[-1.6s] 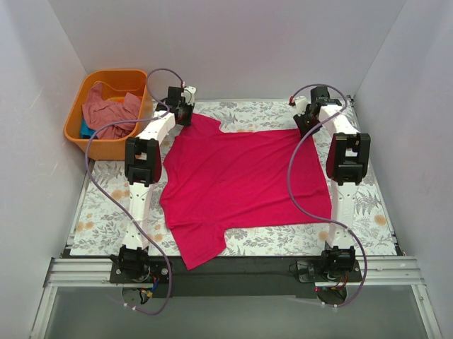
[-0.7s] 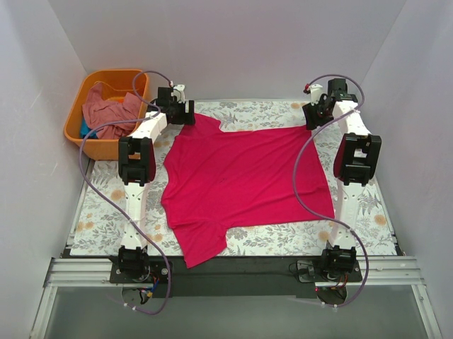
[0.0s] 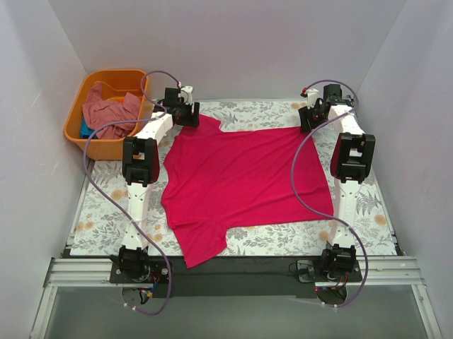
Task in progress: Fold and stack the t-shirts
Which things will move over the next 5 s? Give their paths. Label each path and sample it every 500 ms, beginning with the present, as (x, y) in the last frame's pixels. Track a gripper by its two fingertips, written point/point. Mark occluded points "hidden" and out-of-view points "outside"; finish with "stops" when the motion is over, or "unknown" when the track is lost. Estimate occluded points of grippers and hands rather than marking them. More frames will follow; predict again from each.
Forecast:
red t-shirt: (237, 181) (237, 181) (237, 181) (237, 180) (237, 179) (238, 179) (238, 180) (239, 185) (239, 191) stops
robot's left gripper: (186, 122)/(199, 124) (184, 125)/(197, 127) (186, 127)/(189, 127) (187, 123)/(188, 123) (186, 124)/(188, 124) (186, 117)/(187, 117) (184, 125)/(186, 125) (182, 137)/(184, 138) (184, 160)/(185, 161) (184, 173)/(186, 173) (182, 166)/(188, 168)
robot's right gripper: (301, 132)/(311, 128) (302, 131)/(310, 127) (302, 131)/(310, 127) (304, 129)/(306, 128) (302, 128)/(302, 128) (305, 121)/(305, 121) (306, 125)/(306, 125) (310, 131)/(310, 131) (312, 142)/(312, 142) (313, 149)/(313, 149) (313, 154)/(320, 146)

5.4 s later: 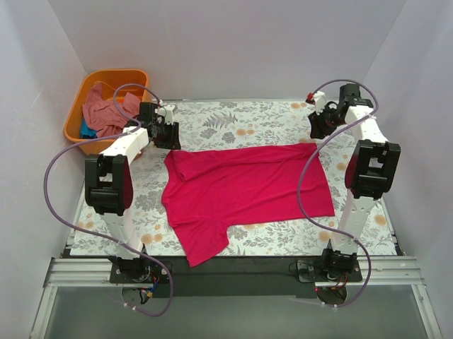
robot's right gripper: (310, 137)/(315, 132) (306, 155)/(310, 151) (309, 161)/(315, 153) (296, 128)/(301, 123) (238, 135)/(242, 132) (248, 144)/(253, 139) (266, 141)/(271, 137) (268, 144)/(273, 140) (269, 144)/(274, 140) stops

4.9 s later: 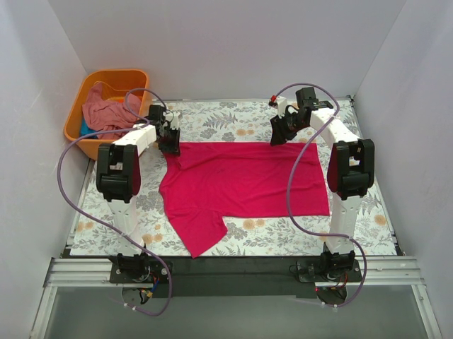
robot's left gripper: (178, 154)/(181, 154) (182, 147)/(183, 147) (190, 170)/(191, 171) (188, 171)/(189, 171) (185, 172)/(186, 173) (194, 151)/(199, 154) (206, 156)/(211, 159) (207, 157)/(208, 158) (208, 163)/(209, 163) (207, 166)/(208, 167) (207, 169)/(208, 170)
robot's right gripper: (271, 144)/(276, 140) (298, 154)/(303, 150) (322, 161)/(326, 157) (314, 161)/(318, 156) (315, 164)/(317, 162) (316, 162)/(316, 162) (316, 161)/(316, 161) stops

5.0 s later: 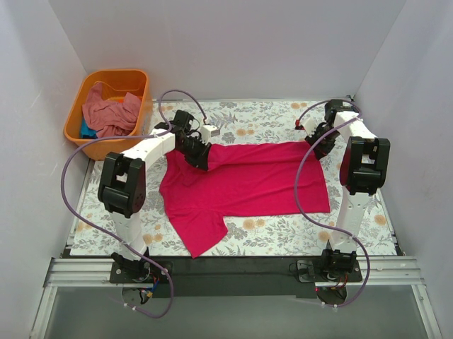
robot's left gripper: (207, 169)/(208, 170) (176, 144)/(181, 145) (171, 143)/(179, 142) (170, 145)/(179, 144) (174, 135)/(183, 134) (178, 111)/(193, 114) (181, 162)/(191, 168) (179, 174)/(188, 181) (175, 186)/(183, 193) (180, 206)/(183, 215) (180, 206)/(182, 215)
robot's right gripper: (318, 158)/(318, 158) (315, 144)/(319, 139) (304, 148)/(307, 145) (307, 146)/(310, 144) (311, 144)/(318, 139) (313, 133)/(328, 120) (320, 202)/(325, 195) (321, 210)/(325, 201) (323, 207)/(324, 206) stops

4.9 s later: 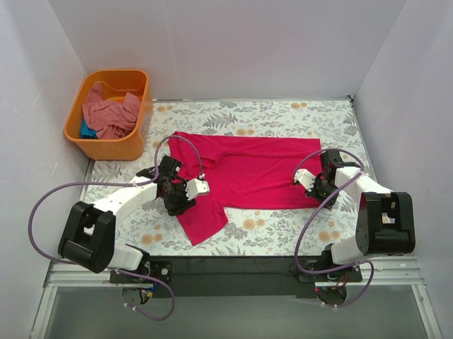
red t-shirt: (239, 177) (239, 177) (243, 182) (247, 170) stops
robot's left gripper: (180, 204)/(182, 214) (181, 212)/(181, 214) (176, 208)/(177, 210) (179, 175)/(180, 176) (184, 161)/(184, 162) (183, 161)/(184, 163) (162, 169)/(168, 173) (169, 181)/(176, 184) (173, 187)/(178, 189) (172, 172)/(173, 173) (169, 183)/(171, 184)
robot's right gripper: (324, 206)/(324, 206) (325, 207)/(325, 207) (332, 206)/(332, 206) (333, 182)/(333, 182) (330, 174)/(330, 174) (327, 171)/(327, 170) (333, 177)/(338, 172) (327, 190)/(333, 187) (327, 190)/(333, 188) (330, 191)/(336, 188) (332, 191)/(339, 188)

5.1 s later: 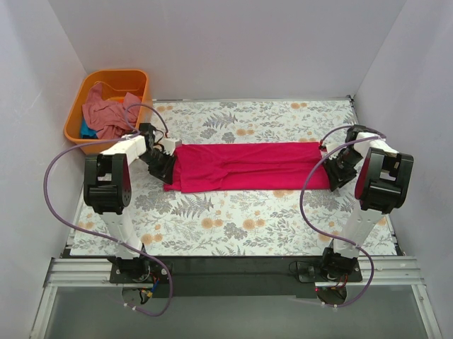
robot's left gripper: (168, 182)/(172, 183) (175, 171)/(181, 172) (178, 191)/(187, 190) (180, 188)/(188, 187) (182, 189)/(188, 188) (185, 190)/(186, 190) (186, 169)/(187, 169) (188, 153)/(189, 152) (191, 145)/(192, 144) (188, 155)/(189, 155) (183, 167)/(187, 166)
robot's right gripper: (332, 190)/(339, 187) (295, 158)/(301, 154) (232, 184)/(238, 179) (218, 184)/(225, 181) (216, 186)/(222, 184) (218, 186)/(218, 186) (215, 180)/(215, 180) (217, 161)/(217, 161) (220, 164)/(220, 164) (222, 166)/(222, 166) (223, 173)/(227, 173)

